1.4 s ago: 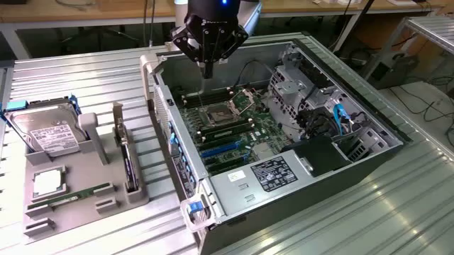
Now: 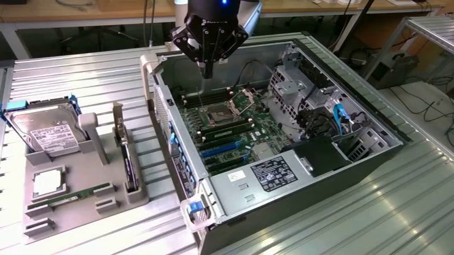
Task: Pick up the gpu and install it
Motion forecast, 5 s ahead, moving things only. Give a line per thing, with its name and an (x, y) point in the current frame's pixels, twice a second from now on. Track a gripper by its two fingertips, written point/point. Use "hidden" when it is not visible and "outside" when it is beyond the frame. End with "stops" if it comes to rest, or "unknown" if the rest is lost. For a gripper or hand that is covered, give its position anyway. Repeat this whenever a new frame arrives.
gripper: (207, 76)/(207, 76) (202, 78)/(201, 78) (190, 84)/(190, 84) (179, 89)/(179, 89) (168, 93)/(168, 93) (155, 99)/(155, 99) (142, 105)/(142, 106) (127, 113)/(127, 113) (121, 117)/(121, 117) stops

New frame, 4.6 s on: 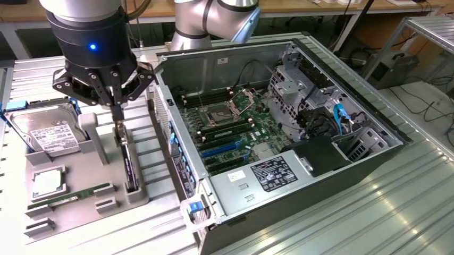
gripper: (120, 117)/(120, 117) (120, 117)/(117, 118) (127, 116)/(109, 119) (128, 121)/(111, 124) (129, 126)/(112, 129) (130, 130)/(114, 132) (131, 133)/(115, 136) (132, 136)/(116, 139) (133, 140)/(117, 143) (134, 144)/(119, 147) (135, 147)/(120, 150)

